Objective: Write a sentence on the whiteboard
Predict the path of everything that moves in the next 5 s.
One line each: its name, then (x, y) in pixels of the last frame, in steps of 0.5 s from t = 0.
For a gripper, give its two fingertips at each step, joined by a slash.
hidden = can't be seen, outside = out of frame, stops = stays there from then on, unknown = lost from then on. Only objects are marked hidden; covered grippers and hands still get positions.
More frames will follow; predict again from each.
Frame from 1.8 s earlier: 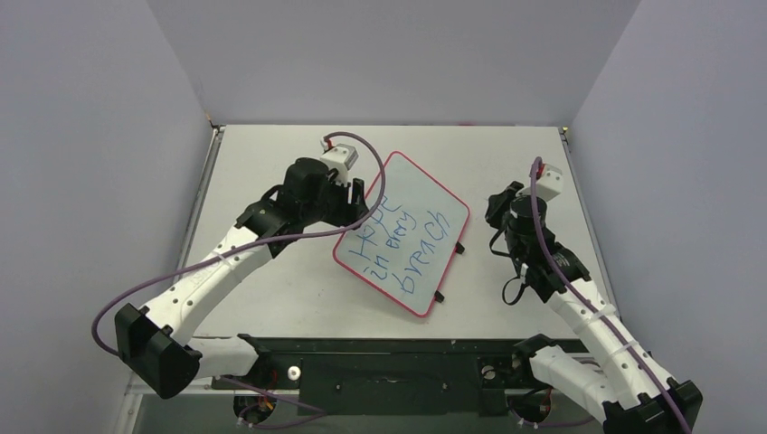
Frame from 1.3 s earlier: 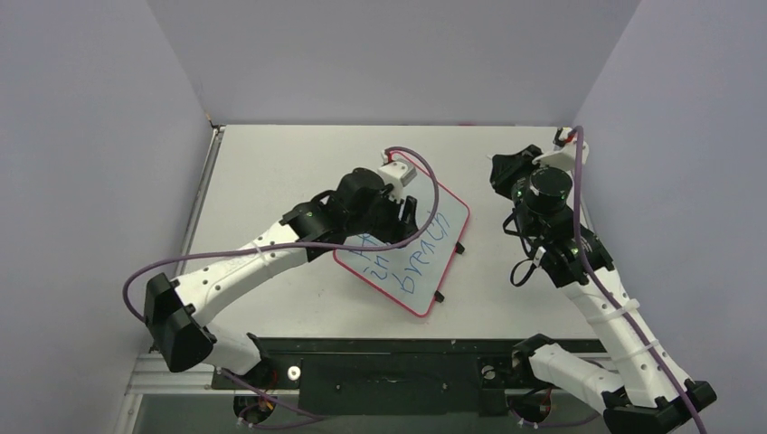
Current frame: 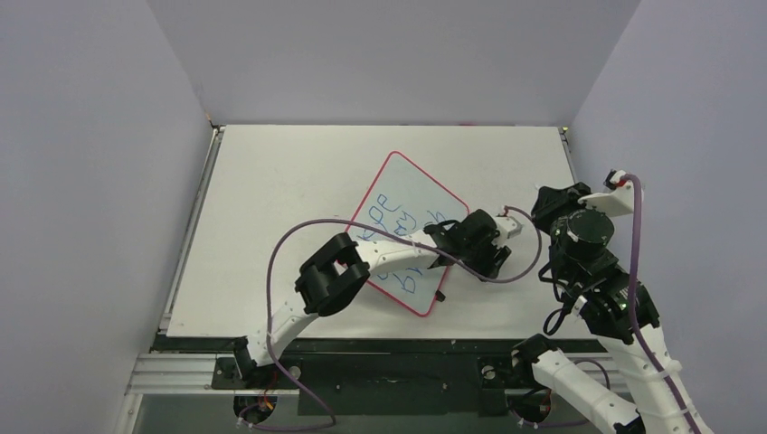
red-framed whiteboard: (405, 234) (405, 234) (402, 233) (389, 231) (376, 228) (362, 227) (354, 227) stops
robot's left gripper: (486, 263)/(496, 275) (480, 264)/(488, 275) (459, 255)/(465, 264) (445, 251)/(452, 258) (434, 246)/(441, 253) (418, 240)/(426, 247) (410, 239)/(419, 247) (409, 249)/(421, 260) (415, 251)/(424, 264) (424, 268)/(430, 280) (421, 267)/(427, 279)
robot's right gripper: (543, 188)/(548, 191) (539, 189)/(543, 192) (536, 190)/(540, 192) (528, 190)/(532, 192) (526, 192)/(530, 194) (525, 193)/(529, 196) (524, 199)/(528, 201) (525, 202)/(529, 205) (529, 203)/(533, 205) (532, 205)/(536, 207) (534, 206)/(538, 208)

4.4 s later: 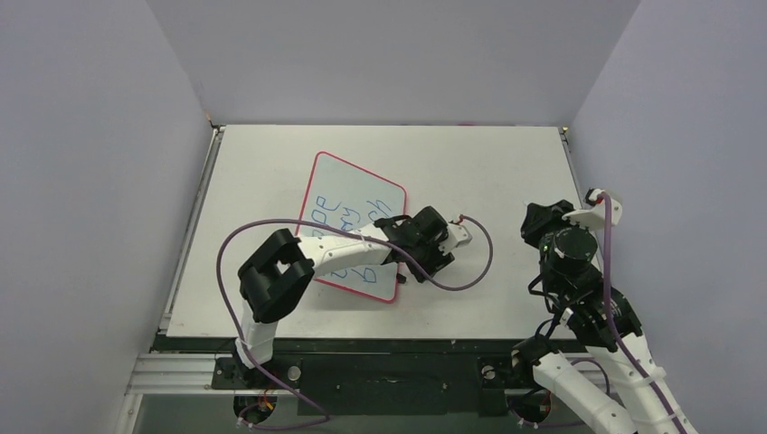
white marker pen: hidden hidden hidden hidden hidden hidden (449, 212) (431, 219) stops
robot's left gripper: (423, 264)/(430, 276) (421, 267)/(427, 279) (426, 266)/(427, 268) (421, 268)/(422, 270) (424, 249)/(425, 251) (403, 224)/(404, 227) (397, 227)/(398, 230) stops
robot's right gripper: (532, 205)/(536, 207) (534, 206)/(538, 208) (533, 207)/(538, 210) (532, 208)/(536, 210) (517, 195)/(521, 196) (475, 200)/(478, 200) (437, 212)/(440, 211) (422, 216)/(425, 215) stops

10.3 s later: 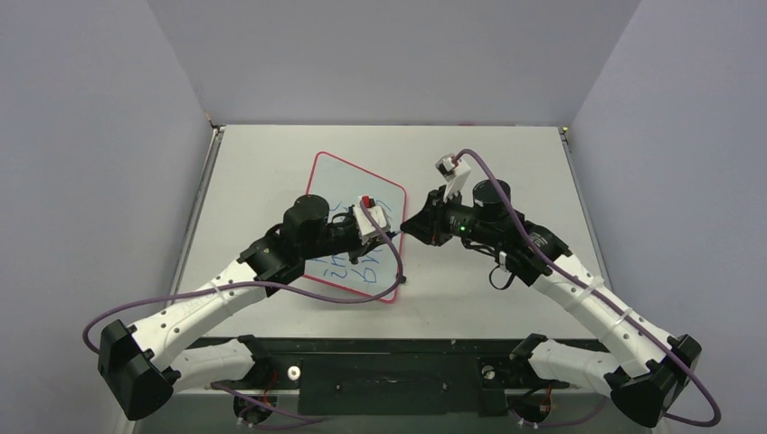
white marker pen: (411, 224) (404, 227) (403, 227) (406, 228) (419, 230) (453, 227) (462, 235) (467, 240) stops
blue marker cap: (393, 235) (387, 239) (389, 242) (396, 246) (412, 248) (448, 244) (460, 251) (467, 257) (472, 260) stops
robot's left gripper: (391, 234)/(392, 237) (390, 238)/(391, 241) (392, 243)/(393, 245) (402, 238)/(403, 241) (377, 194)/(393, 220) (313, 170)/(347, 183) (285, 173)/(327, 180) (286, 178)/(328, 185) stops
robot's right gripper: (401, 226)/(404, 225) (394, 231)/(397, 229) (392, 233)/(394, 231) (398, 226)/(401, 224) (411, 227)/(414, 226) (449, 225)/(453, 225) (460, 235)/(464, 235) (463, 236)/(472, 237) (456, 228)/(489, 232) (457, 197)/(494, 201) (465, 194)/(501, 198)

